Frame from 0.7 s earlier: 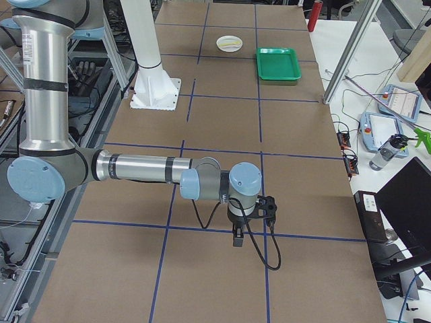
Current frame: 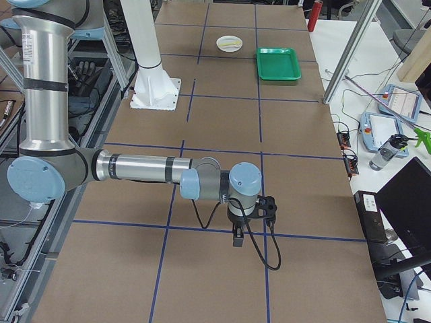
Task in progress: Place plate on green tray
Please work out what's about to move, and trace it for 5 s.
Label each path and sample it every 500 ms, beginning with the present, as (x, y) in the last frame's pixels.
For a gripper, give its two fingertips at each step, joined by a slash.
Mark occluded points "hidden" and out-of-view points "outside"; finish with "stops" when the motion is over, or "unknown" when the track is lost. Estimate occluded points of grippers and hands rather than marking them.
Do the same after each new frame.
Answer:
white plate with yellow utensils: (230, 44) (230, 44) (230, 44) (230, 44) (230, 44) (230, 44) (237, 40) (252, 39) (271, 45) (275, 54) (274, 61)
left gripper: outside outside (234, 23)/(234, 22) (233, 35)/(233, 33) (231, 36)/(231, 34) (230, 37)/(230, 36) (237, 33)/(237, 32) (252, 32)/(252, 31) (271, 38)/(271, 37) (276, 45)/(276, 44) (275, 51)/(275, 49)

